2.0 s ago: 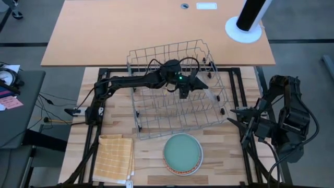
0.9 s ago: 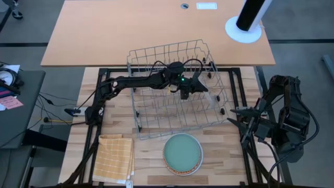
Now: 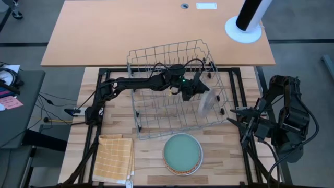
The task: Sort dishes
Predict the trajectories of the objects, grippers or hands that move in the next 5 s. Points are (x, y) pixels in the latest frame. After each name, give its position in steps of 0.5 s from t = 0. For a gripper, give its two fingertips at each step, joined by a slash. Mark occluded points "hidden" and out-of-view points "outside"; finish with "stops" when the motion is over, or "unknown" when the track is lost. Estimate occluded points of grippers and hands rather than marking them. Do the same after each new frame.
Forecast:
light grey plate: (207, 102) (207, 100) (208, 100) (209, 100) (210, 100) (211, 99) (211, 96) (210, 94) (209, 94) (208, 96) (206, 101)
right gripper: (230, 110)/(227, 119) (230, 110)/(227, 119) (228, 103)/(223, 111) (225, 96)/(220, 103) (223, 91)/(217, 97) stops

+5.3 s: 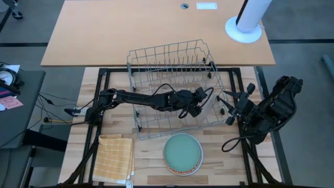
light grey plate: (205, 103) (203, 108) (199, 111) (199, 111) (199, 111) (200, 110) (202, 111) stops
left gripper: (207, 95)/(205, 96) (206, 95)/(203, 97) (201, 95)/(197, 98) (195, 100)/(190, 102) (192, 105)/(187, 107) (190, 109)/(186, 110) (192, 110)/(188, 111) (192, 110)/(188, 111) (191, 110)/(188, 109) (186, 110)/(183, 109) (176, 109)/(173, 108)
right gripper: (223, 91)/(217, 97) (223, 91)/(217, 97) (223, 92)/(217, 98) (222, 92)/(217, 99) (222, 92)/(217, 99) (222, 92)/(217, 99) (222, 92)/(217, 99) (222, 92)/(217, 99) (219, 92)/(218, 100) (216, 91)/(217, 100) (213, 91)/(212, 99)

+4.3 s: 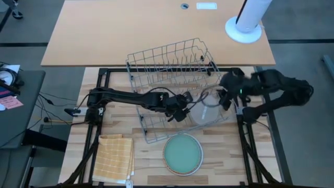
light grey plate: (204, 110) (204, 110) (204, 110) (204, 110) (204, 112) (203, 113) (201, 105) (201, 101) (201, 112) (184, 107) (174, 103)
left gripper: (190, 110)/(187, 109) (180, 109)/(177, 108) (169, 109)/(167, 108) (163, 108)/(160, 108) (162, 109)/(160, 109) (162, 110)/(159, 110) (164, 105)/(162, 106) (166, 105)/(164, 106) (166, 115)/(164, 116) (161, 123)/(159, 122) (160, 122)/(157, 120)
right gripper: (218, 91)/(219, 101) (215, 91)/(214, 99) (212, 91)/(208, 98) (209, 93)/(205, 99) (207, 99)/(204, 106) (205, 106)/(203, 111) (206, 101)/(205, 106) (210, 97)/(208, 102) (214, 104)/(214, 112) (200, 99)/(201, 105) (190, 96)/(190, 100)

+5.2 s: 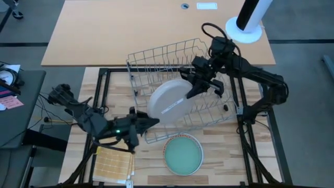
light grey plate: (171, 101) (165, 103) (167, 102) (180, 89) (192, 81) (202, 87) (204, 88) (204, 87) (204, 86) (201, 87) (199, 90)
left gripper: (160, 121)/(157, 119) (164, 114)/(161, 114) (166, 108)/(164, 109) (176, 88)/(174, 89) (189, 75)/(187, 77) (200, 80)/(198, 82) (202, 81)/(200, 82) (201, 80)/(199, 82) (200, 79)/(198, 81) (203, 81)/(200, 86) (193, 84)/(192, 91)
right gripper: (186, 95)/(186, 99) (178, 94)/(178, 98) (194, 71)/(196, 76) (214, 69)/(216, 76) (218, 79)/(218, 87) (222, 81)/(220, 89) (219, 85)/(217, 93) (215, 88)/(212, 97) (211, 91)/(208, 101) (213, 87)/(212, 94) (213, 85)/(214, 91)

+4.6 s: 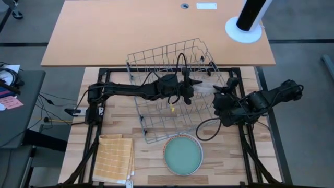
light grey plate: (201, 88) (199, 90) (197, 92) (202, 92) (202, 91) (197, 89) (200, 88) (205, 79) (219, 56) (216, 72) (222, 83)
left gripper: (203, 81)/(200, 87) (190, 84)/(190, 92) (177, 87)/(180, 98) (168, 115)/(168, 126) (158, 130)/(159, 139) (150, 132)/(152, 139) (145, 130)/(147, 136) (143, 131)/(145, 135) (144, 129)/(146, 133) (140, 108)/(144, 120) (140, 96)/(144, 109)
right gripper: (213, 86)/(213, 93) (213, 85)/(214, 91) (213, 85)/(214, 88) (215, 84)/(217, 88) (214, 84)/(215, 89) (210, 84)/(211, 89) (212, 84)/(214, 88) (218, 78)/(219, 81) (234, 52)/(235, 56) (230, 66)/(232, 70) (235, 79)/(236, 82)

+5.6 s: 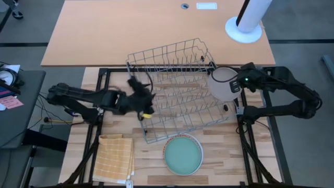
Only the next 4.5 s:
light grey plate: (225, 84) (219, 83) (214, 82) (211, 83) (207, 83) (211, 85) (215, 89) (215, 91) (213, 86) (214, 91)
left gripper: (150, 84)/(156, 94) (184, 72)/(187, 83) (203, 63)/(206, 73) (202, 64)/(204, 72) (202, 72)/(201, 75) (210, 77)/(208, 79) (216, 82)/(213, 84) (216, 83)/(214, 84) (215, 78)/(212, 80) (217, 86)/(214, 87)
right gripper: (236, 80)/(237, 84) (231, 77)/(233, 81) (226, 76)/(228, 79) (221, 76)/(223, 79) (219, 78)/(222, 84) (239, 71)/(236, 76) (250, 67)/(244, 73) (246, 68)/(240, 74) (243, 66)/(238, 74) (243, 66)/(238, 74)

